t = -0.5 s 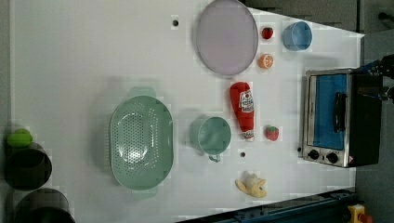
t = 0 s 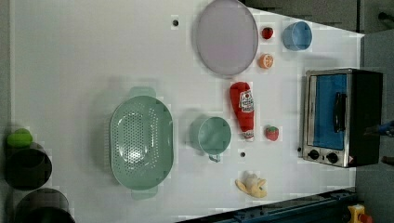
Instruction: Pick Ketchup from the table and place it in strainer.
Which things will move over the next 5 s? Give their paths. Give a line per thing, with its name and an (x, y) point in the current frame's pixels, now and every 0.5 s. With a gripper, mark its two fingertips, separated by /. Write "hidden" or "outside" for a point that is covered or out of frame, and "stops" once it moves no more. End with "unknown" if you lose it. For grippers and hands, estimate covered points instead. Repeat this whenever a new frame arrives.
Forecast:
red plush ketchup bottle: (243, 109) (243, 109) (243, 109) (243, 109) (243, 109) (244, 108) (248, 108) (256, 112) (264, 109) (270, 107) (221, 116)
black robot gripper: (365, 132)/(382, 160) (326, 123)/(340, 136) (286, 114)/(298, 112) (270, 105)/(286, 106) (243, 109)/(260, 110) (233, 118)/(249, 118) (239, 119)/(249, 119) (248, 122)/(258, 122) (254, 122)/(264, 122) (258, 122)/(269, 123) (210, 130)/(221, 131)

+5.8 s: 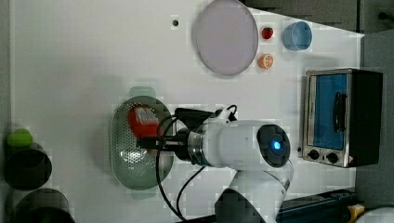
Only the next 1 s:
red plush ketchup bottle: (147, 129) (143, 134) (139, 139)
black robot gripper: (137, 143)/(148, 144) (178, 126)/(192, 128) (218, 109)/(235, 113)

